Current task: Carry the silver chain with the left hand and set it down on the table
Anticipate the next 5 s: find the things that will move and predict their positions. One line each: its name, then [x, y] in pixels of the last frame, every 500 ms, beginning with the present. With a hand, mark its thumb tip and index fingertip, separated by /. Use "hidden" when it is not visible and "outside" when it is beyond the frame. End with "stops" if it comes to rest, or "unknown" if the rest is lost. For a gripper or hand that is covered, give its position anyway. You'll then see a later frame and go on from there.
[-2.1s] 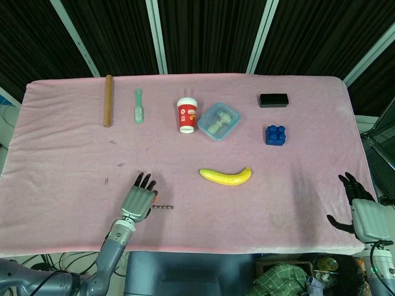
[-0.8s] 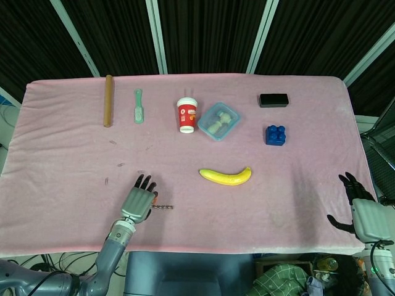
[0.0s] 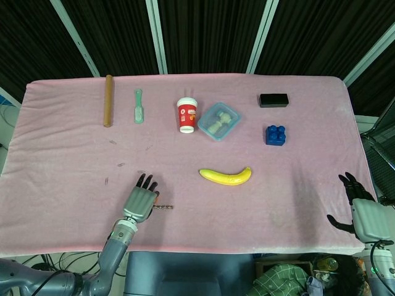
silver chain: [162, 207] [162, 208] [161, 209] [158, 198] [148, 182] hidden hidden hidden hidden hidden hidden
left robot hand: [152, 208]/[155, 203] [152, 207]/[156, 203] [152, 207]/[155, 203] [149, 196]/[151, 192] [140, 180]/[143, 176] [135, 170]/[139, 166] [133, 168]/[138, 163] [130, 169]/[135, 164] [123, 164]/[127, 159] [108, 158]/[113, 153] [108, 157]/[113, 153]

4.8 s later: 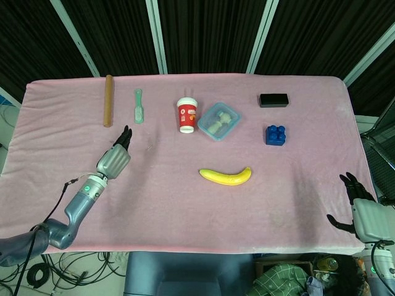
left robot hand: [107, 158]/[111, 154] [110, 154]/[115, 152] [112, 150]/[116, 149] [123, 132]/[127, 131] [138, 129]/[141, 129] [142, 134]/[146, 134] [144, 135]/[147, 135] [135, 129]/[138, 129] [111, 128]/[114, 127] [103, 131]/[107, 130] [101, 133]/[106, 131]

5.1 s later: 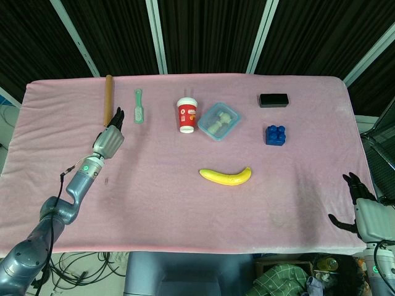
silver chain: hidden hidden hidden hidden hidden hidden hidden hidden hidden [122, 173] [141, 178]
metal paper clip: hidden hidden hidden hidden hidden hidden hidden hidden hidden [130, 178] [149, 183]
metal paper clip: hidden hidden hidden hidden hidden hidden hidden hidden hidden [129, 178] [149, 183]
metal paper clip: hidden hidden hidden hidden hidden hidden hidden hidden hidden [129, 178] [148, 184]
metal paper clip: hidden hidden hidden hidden hidden hidden hidden hidden hidden [128, 178] [147, 184]
metal paper clip: [106, 181] [106, 181] [106, 181] [106, 181] [106, 181] hidden hidden hidden hidden [127, 178] [147, 183]
left robot hand: [101, 133]/[106, 131] [104, 131]/[107, 130] [104, 134]/[108, 133] [102, 140]/[107, 137] [99, 152]/[103, 149] [92, 165]/[96, 161] [92, 169]/[97, 166] [99, 167]/[103, 166] [97, 169]/[101, 166] [113, 170]/[117, 166] [131, 175]/[133, 171]

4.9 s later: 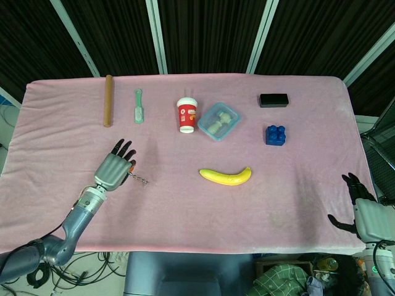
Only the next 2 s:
silver chain: [138, 178] [152, 177] [148, 178] stops
metal paper clip: [146, 183] [161, 181] [157, 182] stops
metal paper clip: [146, 184] [160, 182] [157, 182] stops
metal paper clip: [145, 184] [159, 183] [156, 183] stops
metal paper clip: [144, 184] [159, 183] [156, 183] stops
metal paper clip: [144, 183] [157, 182] stops
left robot hand: [128, 175]/[131, 171] [142, 175]/[143, 171] [137, 175]/[141, 167] [132, 172]/[143, 148] [95, 178]/[100, 145]

